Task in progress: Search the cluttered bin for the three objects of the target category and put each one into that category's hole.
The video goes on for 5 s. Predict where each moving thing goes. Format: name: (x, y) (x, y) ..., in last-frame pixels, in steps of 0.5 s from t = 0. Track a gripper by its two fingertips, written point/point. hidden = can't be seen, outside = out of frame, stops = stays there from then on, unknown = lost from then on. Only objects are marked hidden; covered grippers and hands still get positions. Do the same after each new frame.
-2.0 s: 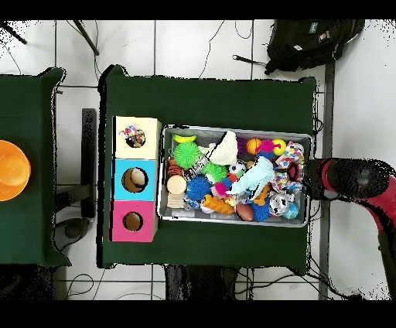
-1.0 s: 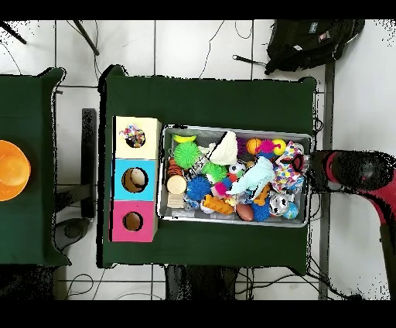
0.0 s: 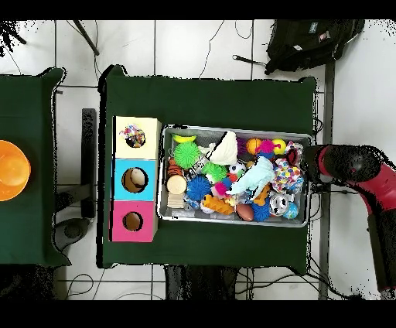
gripper: (280, 157)/(290, 158) (283, 149)/(293, 150) (291, 140)/(293, 141) (293, 141)/(293, 141) (292, 144)/(292, 144) (293, 148)/(293, 148) (284, 148)/(295, 148) (278, 146)/(289, 145) (279, 143)/(290, 143) (286, 137)/(297, 138) (285, 138)/(296, 139)

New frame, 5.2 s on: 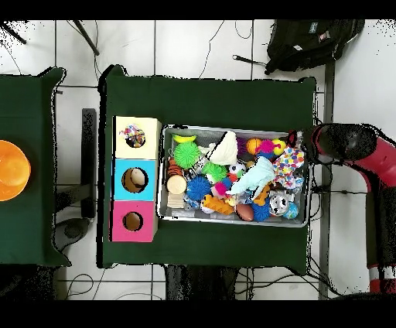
gripper: (284, 140)/(295, 140) (280, 145)/(291, 146) (285, 144)/(289, 144) (288, 146)/(288, 146) (286, 150)/(286, 150) (285, 154)/(285, 154) (286, 150)/(286, 150) (282, 147)/(285, 147) (280, 148)/(291, 148) (288, 156)/(299, 156) (300, 172)/(312, 172)

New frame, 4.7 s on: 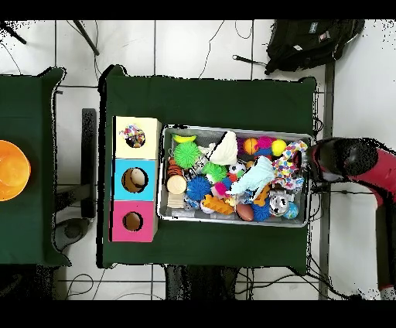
gripper: (293, 161)/(305, 161) (303, 179)/(315, 179) (303, 185)/(314, 186) (297, 186)/(308, 186) (297, 185)/(308, 186) (294, 185)/(302, 185) (296, 185)/(301, 185) stops

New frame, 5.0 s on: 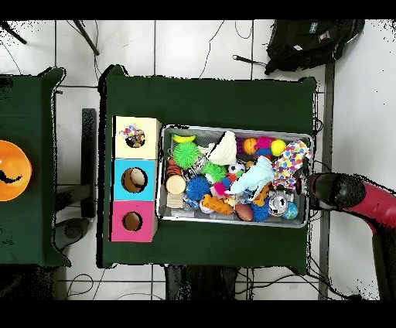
orange bowl: (2, 171) (2, 171) (2, 171) (2, 171) (2, 171) (1, 169) (0, 164) (0, 162) hidden hidden hidden
gripper: (299, 185)/(304, 185) (301, 186)/(306, 186) (304, 184)/(310, 184) (304, 185)/(310, 185) (294, 181)/(306, 181) (276, 164)/(289, 162) (274, 159)/(287, 157) (274, 154)/(287, 153) (270, 154)/(282, 153) (272, 153)/(283, 152) (279, 155)/(291, 155)

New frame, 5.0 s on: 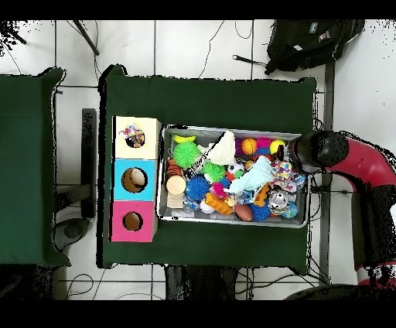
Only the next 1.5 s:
gripper: (279, 155)/(291, 155) (287, 156)/(299, 155) (290, 157)/(303, 156) (290, 158)/(302, 156)

